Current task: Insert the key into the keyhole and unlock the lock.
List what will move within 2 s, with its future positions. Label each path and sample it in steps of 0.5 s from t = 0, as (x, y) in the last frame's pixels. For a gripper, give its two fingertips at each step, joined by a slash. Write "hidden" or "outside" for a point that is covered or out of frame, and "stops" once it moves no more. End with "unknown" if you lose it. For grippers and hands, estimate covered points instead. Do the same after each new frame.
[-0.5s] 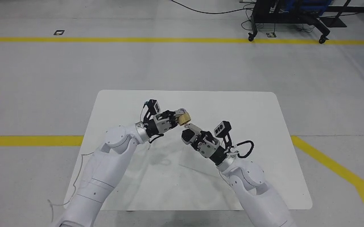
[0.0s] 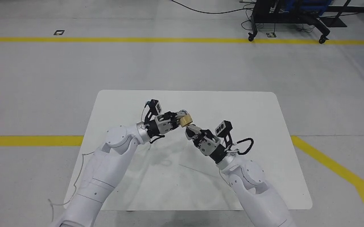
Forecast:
brass padlock: (185, 118) (186, 119) (189, 120) (199, 143) (203, 151)
small silver key: (189, 127) (192, 126) (197, 124) (205, 148) (206, 157)
robot's left gripper: (188, 113)/(188, 113) (189, 113)/(189, 113) (186, 111)/(186, 110) (201, 137)/(201, 137) (194, 145)/(204, 144)
robot's right gripper: (188, 125)/(187, 125) (194, 122)/(193, 122) (204, 116)/(189, 135) (247, 118)/(217, 144) (247, 118)/(217, 144)

